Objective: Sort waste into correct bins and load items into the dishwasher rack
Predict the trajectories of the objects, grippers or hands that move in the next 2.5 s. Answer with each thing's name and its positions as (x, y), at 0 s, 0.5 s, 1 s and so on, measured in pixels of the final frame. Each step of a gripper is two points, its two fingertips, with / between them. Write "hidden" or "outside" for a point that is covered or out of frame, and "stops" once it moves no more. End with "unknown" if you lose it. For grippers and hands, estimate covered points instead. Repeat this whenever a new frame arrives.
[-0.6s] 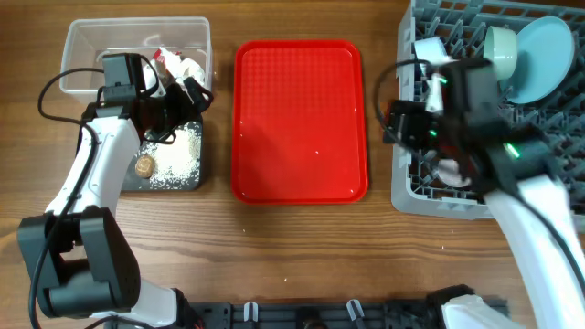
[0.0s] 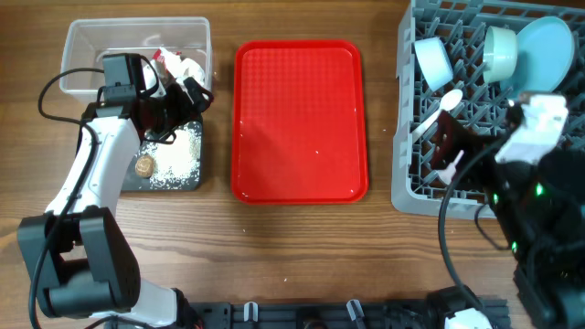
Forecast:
robot's left gripper: (182, 120)/(212, 97) (182, 120)/(212, 97) (182, 120)/(212, 97) (163, 85)/(203, 73) (157, 161)/(204, 166) (156, 173)/(203, 177)
robot's right gripper: (443, 112)/(506, 115) (411, 167)/(458, 162) (406, 170)/(450, 167) stops

